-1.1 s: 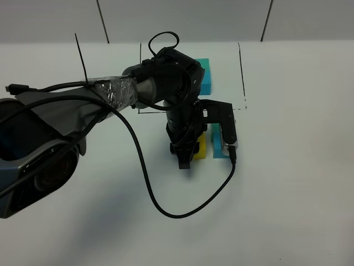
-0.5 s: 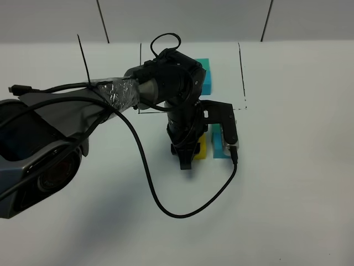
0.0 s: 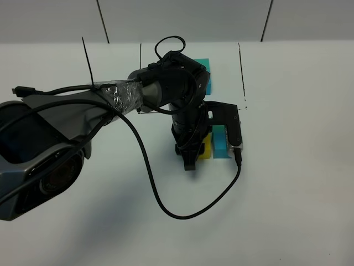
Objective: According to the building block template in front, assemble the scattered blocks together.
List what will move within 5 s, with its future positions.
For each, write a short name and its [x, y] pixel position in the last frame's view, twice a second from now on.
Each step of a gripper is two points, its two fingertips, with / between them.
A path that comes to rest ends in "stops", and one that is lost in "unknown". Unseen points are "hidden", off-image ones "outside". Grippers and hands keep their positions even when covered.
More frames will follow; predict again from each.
black robot gripper: [190, 167]/[191, 136] [191, 167]/[192, 135] [192, 167]/[194, 135] [192, 166]/[194, 135] [183, 158]/[184, 128] [141, 123]/[143, 103] [100, 88]/[102, 77] outside outside outside outside

